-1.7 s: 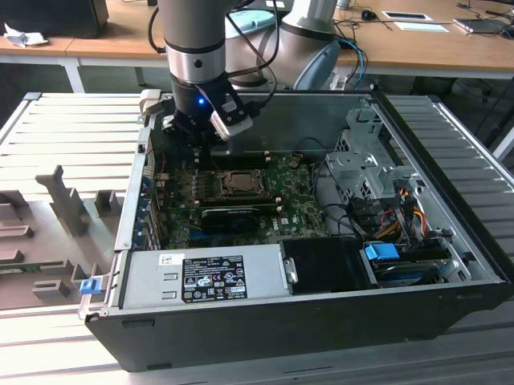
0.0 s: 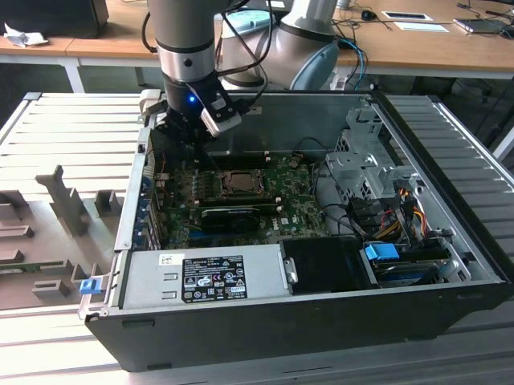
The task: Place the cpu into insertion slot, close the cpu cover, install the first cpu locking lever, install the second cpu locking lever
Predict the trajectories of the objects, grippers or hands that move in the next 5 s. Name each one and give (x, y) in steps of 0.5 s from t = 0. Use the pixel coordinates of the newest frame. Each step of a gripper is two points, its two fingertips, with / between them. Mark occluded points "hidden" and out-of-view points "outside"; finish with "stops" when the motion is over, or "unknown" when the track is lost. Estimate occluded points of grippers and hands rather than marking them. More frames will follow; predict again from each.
metal cpu locking lever: (214, 163) (214, 163) (214, 162) (216, 161) (217, 160) (220, 160) (228, 162) (235, 163) stops
gripper: (200, 164)/(200, 165) (199, 161)/(199, 161) (201, 159)/(201, 160) (205, 160)/(205, 160) (209, 160)/(209, 160) (212, 160)/(212, 160) (219, 160)/(218, 160) (225, 160)/(225, 160) (230, 160)/(230, 160) stops

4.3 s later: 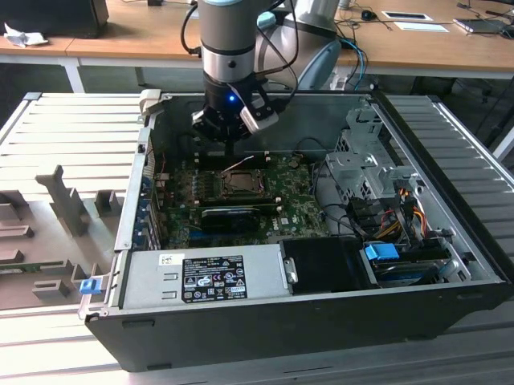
gripper: (231, 160)/(231, 160) (232, 161)/(232, 161) (234, 163)/(234, 163) (236, 163)/(236, 163) (240, 164)/(239, 164) (241, 166)/(240, 166) (245, 165)/(244, 165) (246, 168)/(246, 168) (247, 167)/(247, 167) stops

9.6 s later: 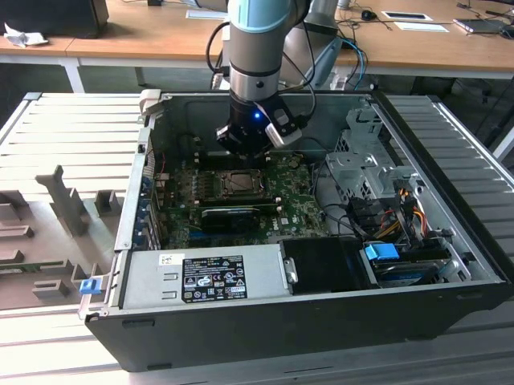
gripper: (252, 172)/(251, 172) (252, 173)/(251, 173) (252, 175)/(252, 175) (252, 171)/(252, 171) (253, 175)/(253, 175) (254, 177)/(253, 177) (254, 173)/(254, 173) (255, 178)/(255, 178) (256, 180)/(255, 180) (256, 179)/(256, 179) (256, 184)/(256, 184)

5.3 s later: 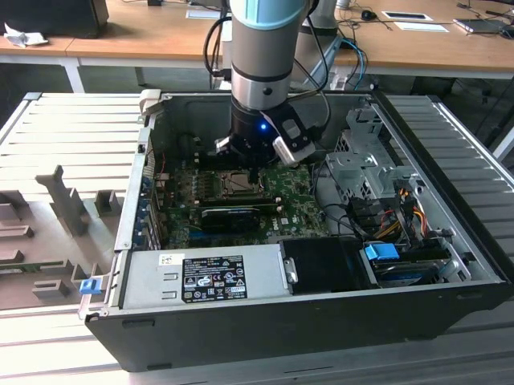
gripper: (257, 188)/(256, 188) (258, 192)/(257, 192) (258, 197)/(258, 197) (257, 193)/(256, 193) (256, 192)/(256, 192) (256, 192)/(256, 192) (256, 192)/(256, 192) (246, 192)/(245, 193) (236, 197)/(236, 197) (234, 201)/(234, 201) (230, 204)/(229, 204)

